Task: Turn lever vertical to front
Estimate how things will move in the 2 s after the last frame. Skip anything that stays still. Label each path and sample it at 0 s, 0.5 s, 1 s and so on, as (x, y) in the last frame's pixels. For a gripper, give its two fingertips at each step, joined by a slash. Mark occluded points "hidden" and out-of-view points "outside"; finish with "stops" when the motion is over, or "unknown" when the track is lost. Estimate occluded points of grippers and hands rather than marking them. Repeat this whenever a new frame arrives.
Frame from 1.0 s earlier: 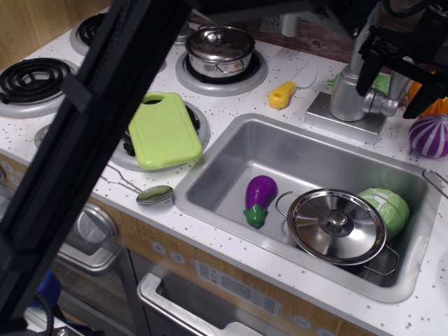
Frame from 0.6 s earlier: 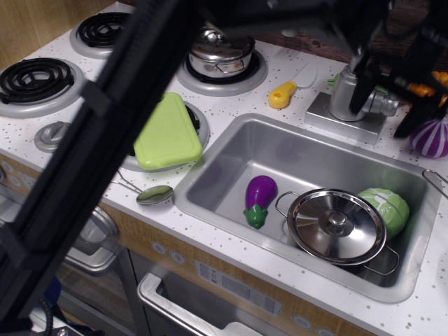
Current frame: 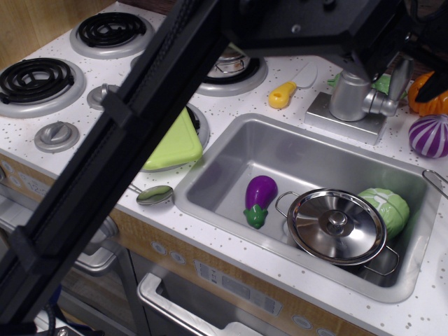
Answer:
silver faucet lever: (396, 87) (396, 87) (396, 87) (389, 104) (382, 120)
black gripper: (373, 81)/(417, 102) (380, 71)/(420, 90) (387, 74)/(410, 87) (374, 107)/(397, 119) (365, 129)/(388, 140)

